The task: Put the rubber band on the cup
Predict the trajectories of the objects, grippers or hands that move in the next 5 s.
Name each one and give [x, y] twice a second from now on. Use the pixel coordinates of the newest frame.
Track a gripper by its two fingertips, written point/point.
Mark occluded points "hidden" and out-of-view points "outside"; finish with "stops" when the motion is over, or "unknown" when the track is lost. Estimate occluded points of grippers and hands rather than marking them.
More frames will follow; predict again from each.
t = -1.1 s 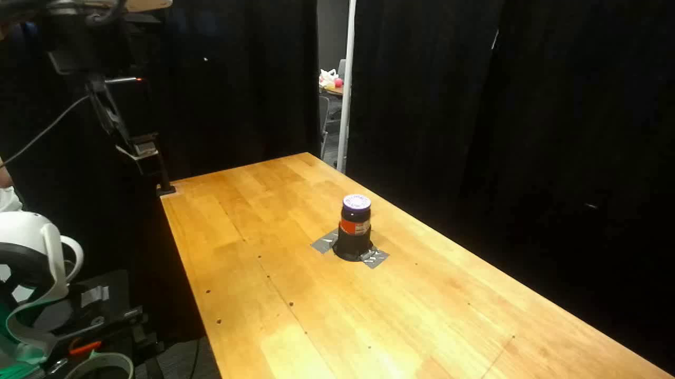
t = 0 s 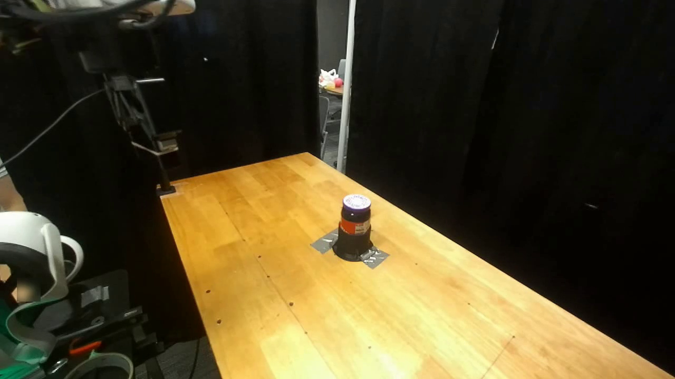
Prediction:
thin rubber band: [155, 148] [237, 138] [306, 154] [344, 175] [365, 188] [367, 196] [363, 201] [359, 206] [353, 212] [349, 219] [347, 223]
gripper: [175, 166]/[152, 156] [257, 154]/[223, 144] [324, 171]/[293, 158] [360, 190]/[332, 179] [380, 202]/[352, 192] [381, 211]/[353, 201] [382, 218]/[354, 206] [374, 221]/[347, 206] [363, 230]/[336, 210] [358, 240]/[331, 219] [357, 243]/[331, 224]

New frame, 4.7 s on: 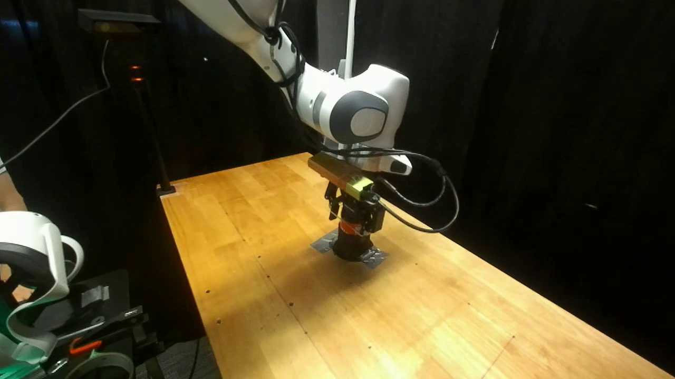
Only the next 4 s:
gripper: [359, 241]/[333, 220] [353, 245]/[327, 226] [338, 246]/[326, 238] [335, 245]/[333, 244] [335, 239]/[332, 237] [337, 230]/[335, 228] [340, 228]/[337, 225] [344, 217]/[342, 215] [345, 211]/[343, 209]

